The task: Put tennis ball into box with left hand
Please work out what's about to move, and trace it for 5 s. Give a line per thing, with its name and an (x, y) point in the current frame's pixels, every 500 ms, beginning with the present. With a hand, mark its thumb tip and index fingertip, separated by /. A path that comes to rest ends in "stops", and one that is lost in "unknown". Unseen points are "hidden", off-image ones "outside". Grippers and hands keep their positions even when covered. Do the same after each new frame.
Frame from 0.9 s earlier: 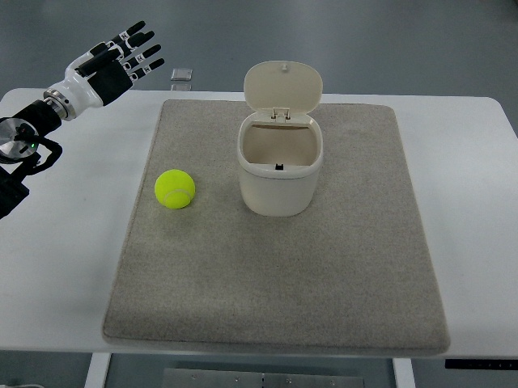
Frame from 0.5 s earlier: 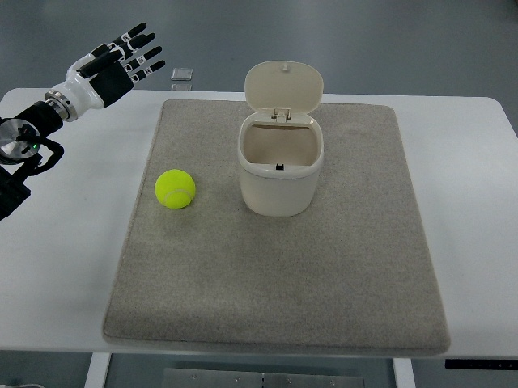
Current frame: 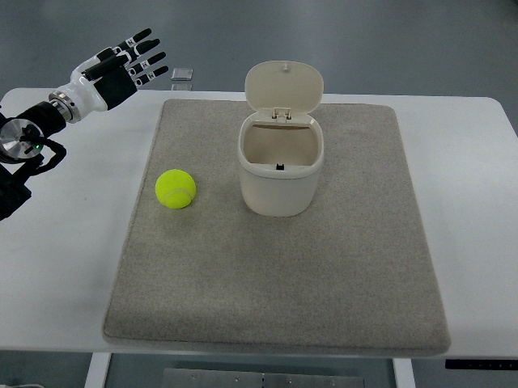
yellow tennis ball: (175, 189) (175, 189) (175, 189) (175, 189) (176, 189) (176, 188) (177, 188) (190, 165) (202, 142) (247, 134) (272, 131)
left robot hand: (159, 41)/(150, 31) (153, 91)/(154, 52) (134, 135)/(156, 72) (137, 190)/(177, 131) (146, 202)/(187, 155) (155, 203)/(192, 167) (163, 204)/(198, 180) (174, 182)/(213, 158) (185, 159)/(228, 135) (228, 151)/(274, 129) (253, 147)/(299, 127)

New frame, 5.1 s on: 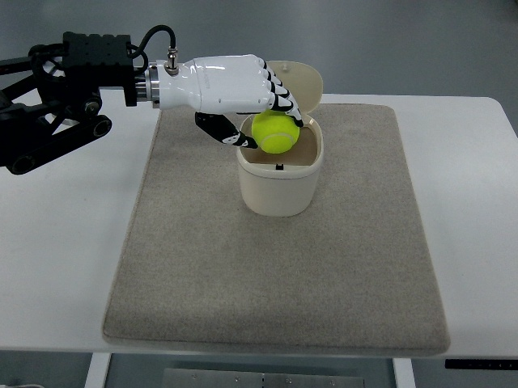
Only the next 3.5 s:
yellow tennis ball: (275, 130) (279, 154) (288, 160) (293, 163) stops
left robot hand: (257, 146)/(302, 125) (246, 149)/(306, 121) (182, 134)/(235, 94) (161, 119)/(200, 59) (177, 95)/(190, 24) (164, 61)/(155, 3) (141, 54)/(129, 23) (117, 59)/(125, 47)

